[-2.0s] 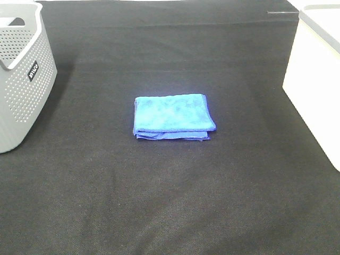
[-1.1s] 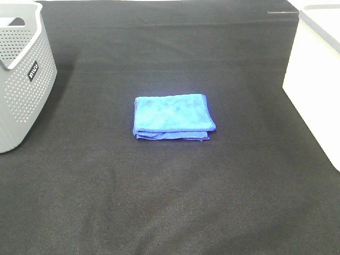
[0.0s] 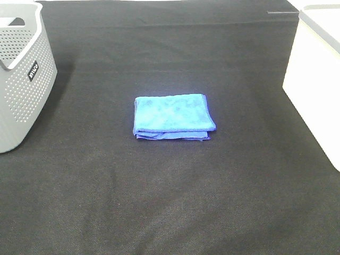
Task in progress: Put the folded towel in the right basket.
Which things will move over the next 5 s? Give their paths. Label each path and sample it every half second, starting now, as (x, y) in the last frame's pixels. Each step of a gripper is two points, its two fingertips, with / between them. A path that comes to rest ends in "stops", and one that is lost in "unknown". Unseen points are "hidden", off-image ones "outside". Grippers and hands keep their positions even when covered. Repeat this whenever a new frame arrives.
folded blue towel: (173, 117) (173, 117) (173, 117) (173, 117) (173, 117) (173, 117) (173, 117) (167, 118) (165, 104) (190, 46) (205, 11)
black robot gripper: outside outside outside outside outside (197, 57)/(240, 75) (195, 83)/(232, 100) (175, 104)/(206, 116) (151, 110)/(180, 117) outside outside

